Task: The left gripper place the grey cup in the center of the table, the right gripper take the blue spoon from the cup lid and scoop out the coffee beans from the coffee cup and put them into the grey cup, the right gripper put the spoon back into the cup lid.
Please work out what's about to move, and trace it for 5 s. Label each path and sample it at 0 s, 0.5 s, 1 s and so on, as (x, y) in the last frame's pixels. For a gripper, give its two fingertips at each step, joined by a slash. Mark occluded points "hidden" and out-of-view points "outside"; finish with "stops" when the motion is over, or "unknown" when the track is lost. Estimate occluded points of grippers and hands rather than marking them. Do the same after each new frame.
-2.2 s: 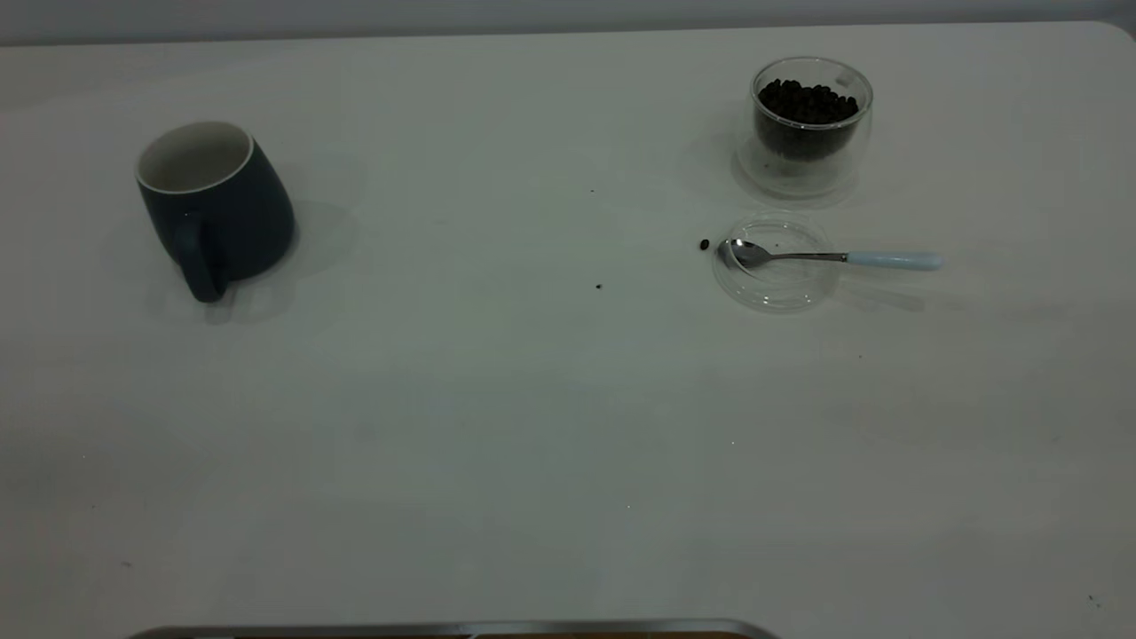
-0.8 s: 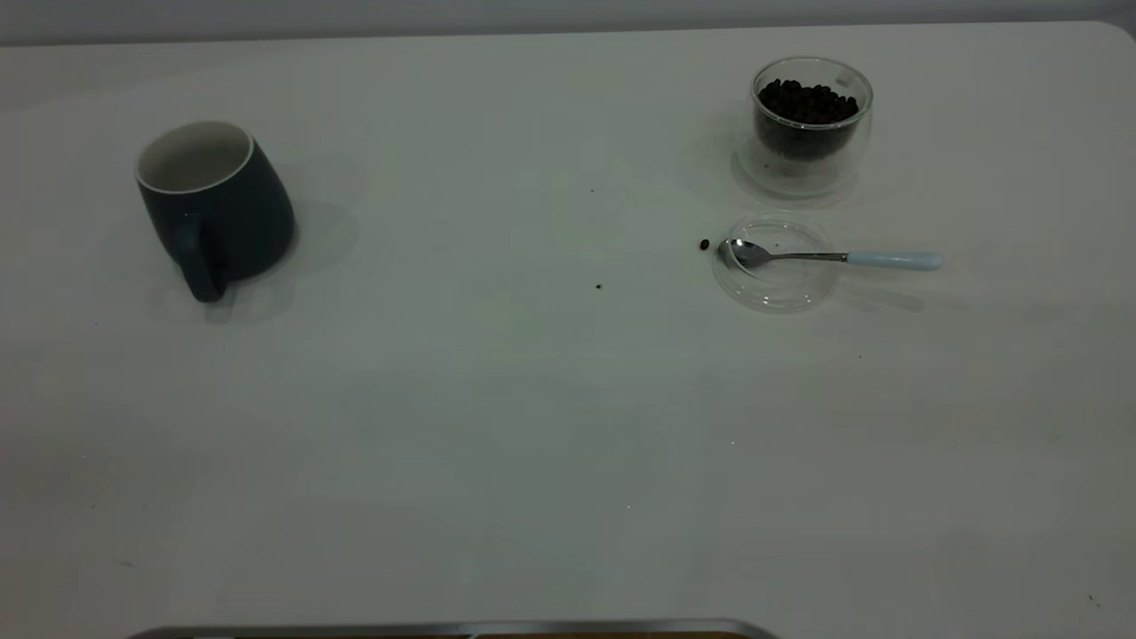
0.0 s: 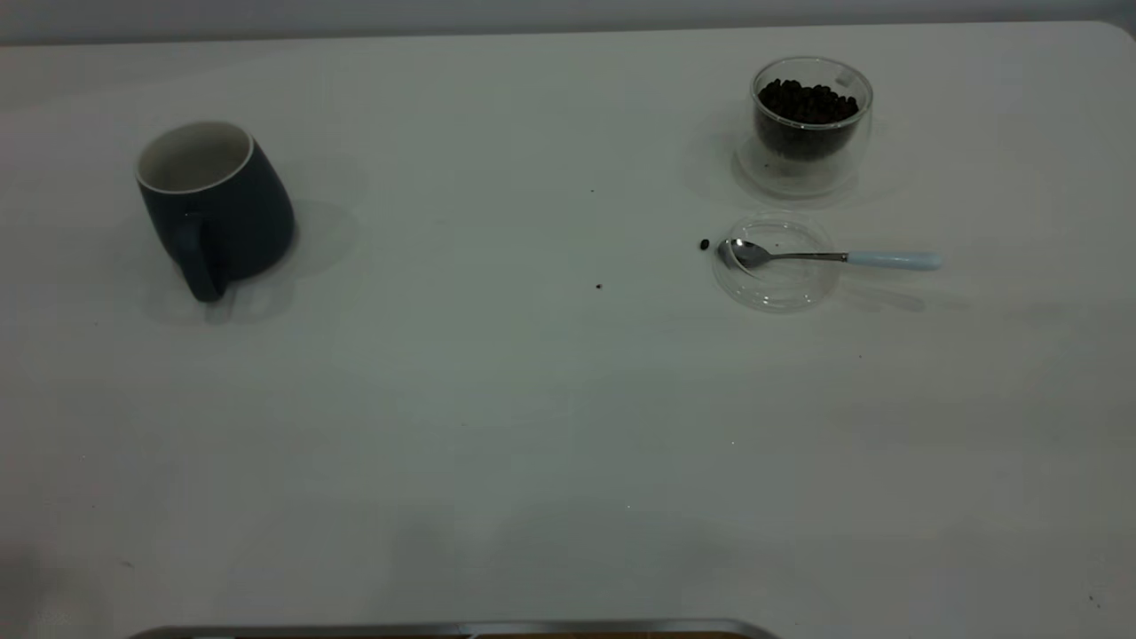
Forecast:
dark grey mug: (215, 206) (215, 206) (215, 206) (241, 203) (284, 197) (407, 186) (531, 176) stops
robot's left gripper: outside outside (61, 76)/(81, 130) (91, 121)/(92, 179) (215, 145)/(212, 203) (414, 114)/(420, 177) (437, 12)/(457, 79) outside outside outside outside

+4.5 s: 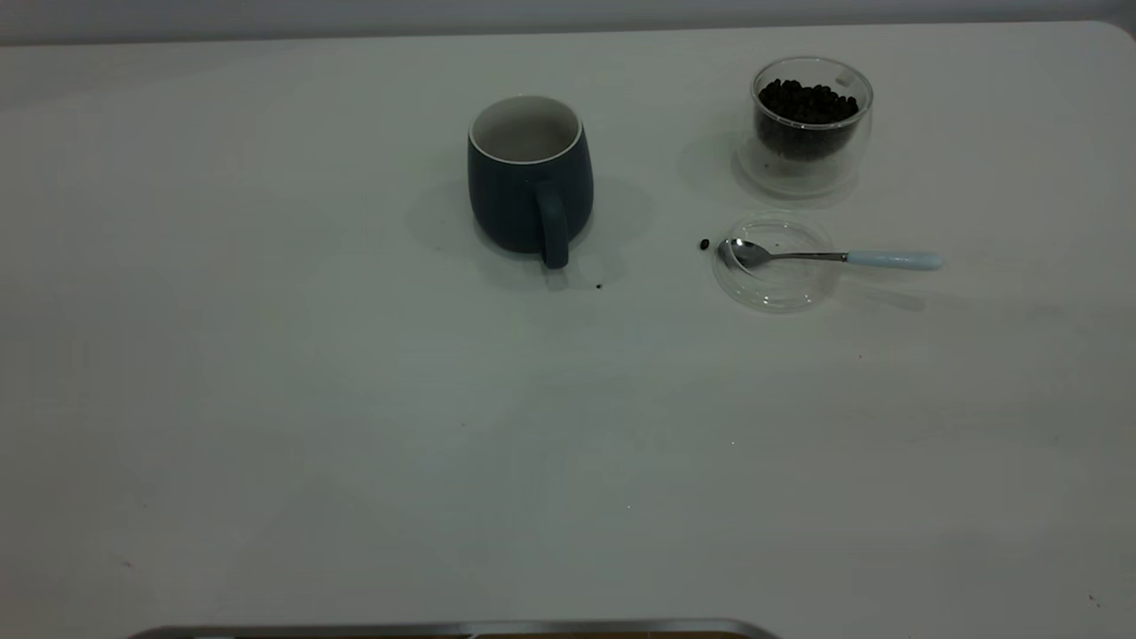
robot's right gripper: outside outside outside outside outside outside outside outside outside outside (1023, 122)/(1105, 195)

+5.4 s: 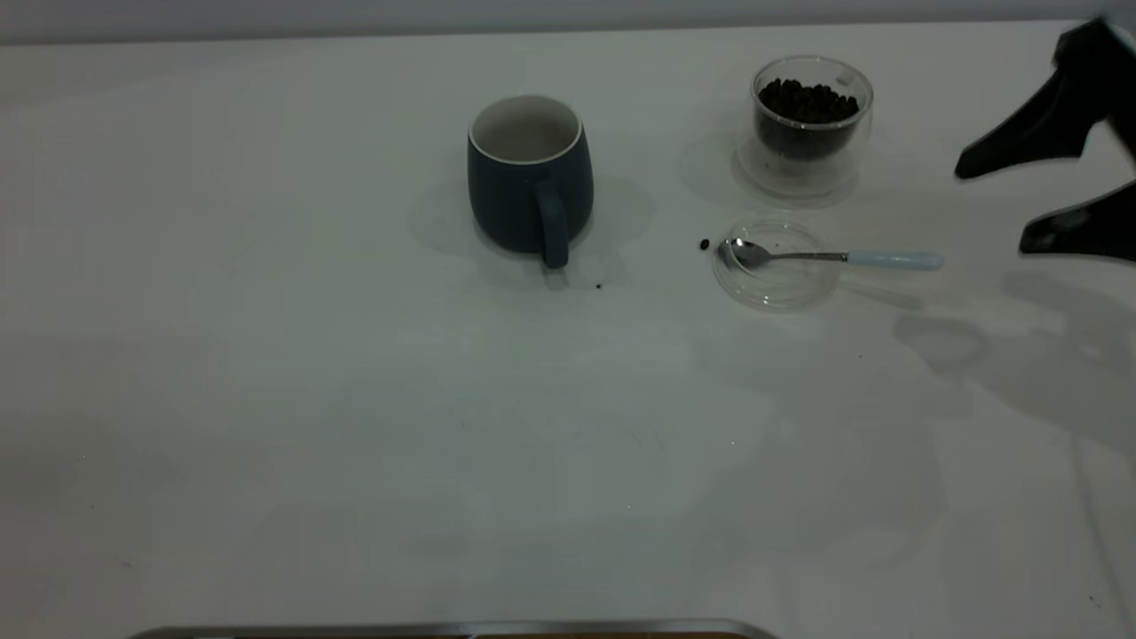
blue-handled spoon: (831, 257) (831, 257) (831, 257) (828, 251) (823, 240) (836, 236) (881, 109) (907, 72) (906, 74) (901, 75) (890, 69)
robot's right gripper: (970, 175)/(1029, 249) (927, 230)/(977, 301) (887, 231)/(926, 298) (872, 210)/(896, 262) (872, 205)/(884, 237) (912, 226)/(915, 237) (966, 66)/(971, 76) (972, 48)/(980, 53) (927, 73)/(935, 79) (944, 82)/(949, 93) (972, 56)/(973, 68)

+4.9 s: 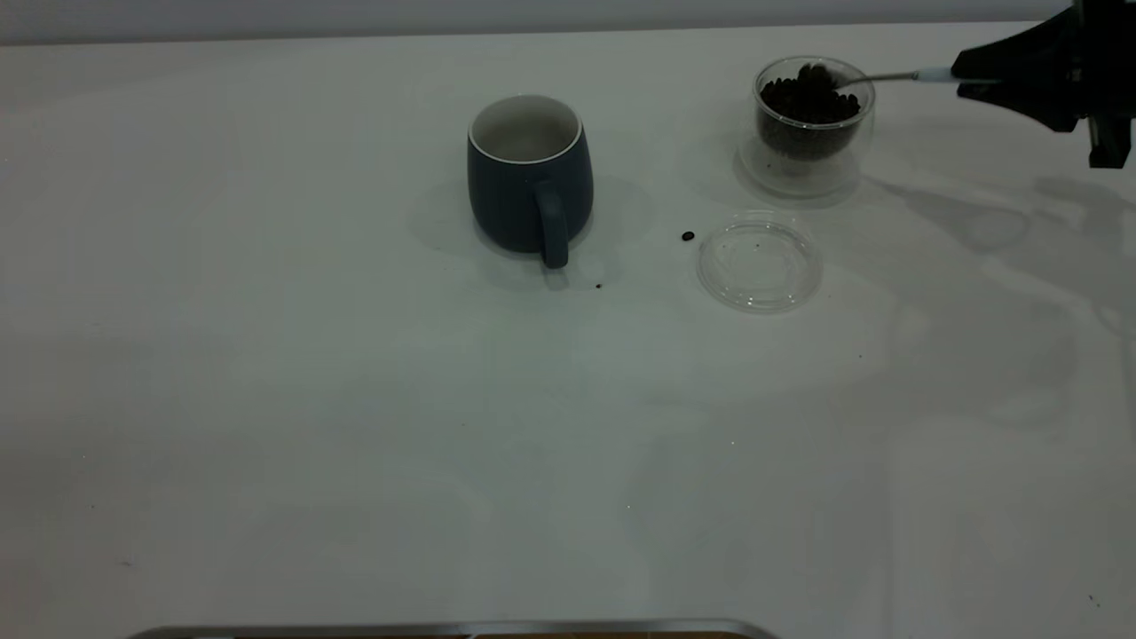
blue-handled spoon: (896, 76) (870, 47) (730, 76) (635, 94) (622, 80) (688, 40) (827, 137) (851, 193) (834, 218) (816, 243) (816, 256)
robot's right gripper: (967, 66)/(969, 77) (956, 33)/(956, 46) (790, 64)/(792, 77) (693, 68)/(698, 79) (690, 70)/(695, 69) outside/(763, 3) (946, 136)/(952, 149) (911, 201)/(917, 212) (884, 231)/(889, 241) (878, 238)/(884, 249) (870, 223)/(892, 265)

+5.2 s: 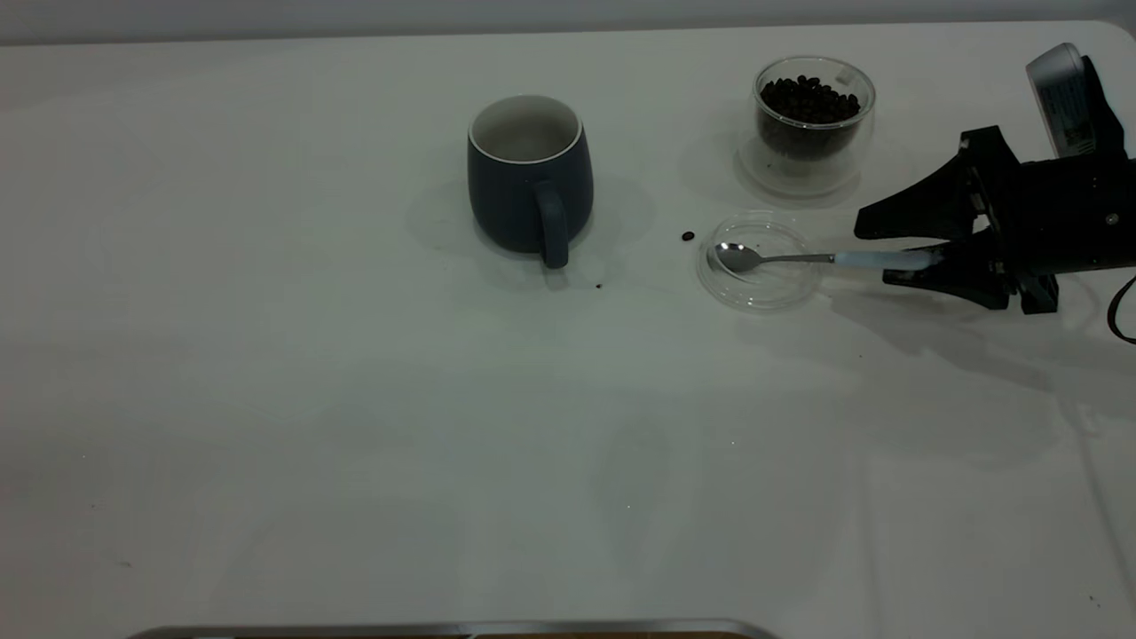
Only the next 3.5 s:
robot's right gripper: (869, 222)/(894, 270) (880, 243)/(911, 297) (1046, 155)/(1101, 207) outside outside outside outside outside

